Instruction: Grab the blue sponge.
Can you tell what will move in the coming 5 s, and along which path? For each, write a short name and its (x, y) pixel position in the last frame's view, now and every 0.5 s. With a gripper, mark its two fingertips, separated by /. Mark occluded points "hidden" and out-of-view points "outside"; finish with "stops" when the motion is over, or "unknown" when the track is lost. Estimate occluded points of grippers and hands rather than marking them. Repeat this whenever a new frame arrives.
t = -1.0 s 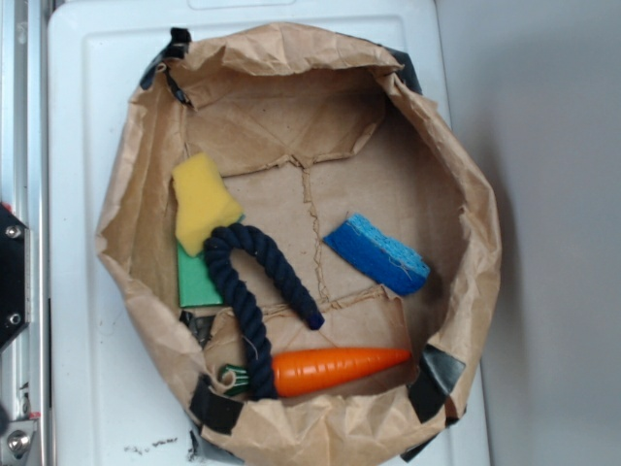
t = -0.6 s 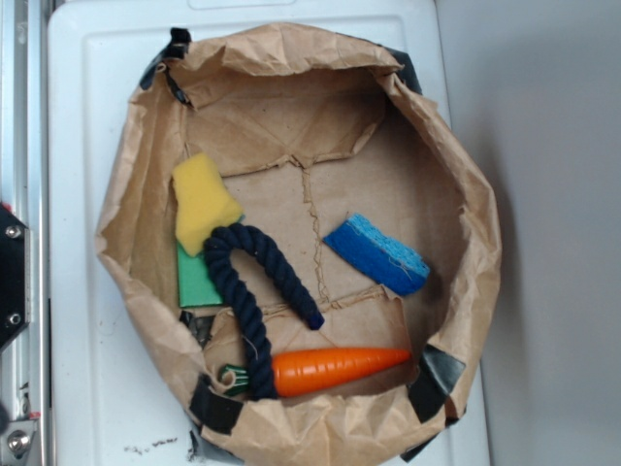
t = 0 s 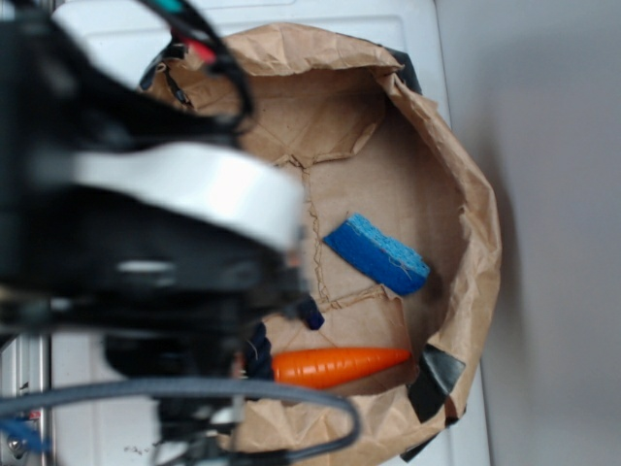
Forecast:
blue sponge: (376, 254) (376, 254) (376, 254) (376, 254) hidden (376, 254) (376, 254) hidden hidden hidden (283, 252)
black robot gripper: (160, 349)/(165, 209) (198, 345)/(203, 209) (223, 331)/(227, 203) (288, 298)/(290, 187) (342, 302)/(353, 205) (359, 282)/(384, 202) (368, 281)/(392, 215) (373, 280)/(389, 224) (364, 282)/(378, 240) (324, 285)/(339, 242) (276, 274)/(297, 229)

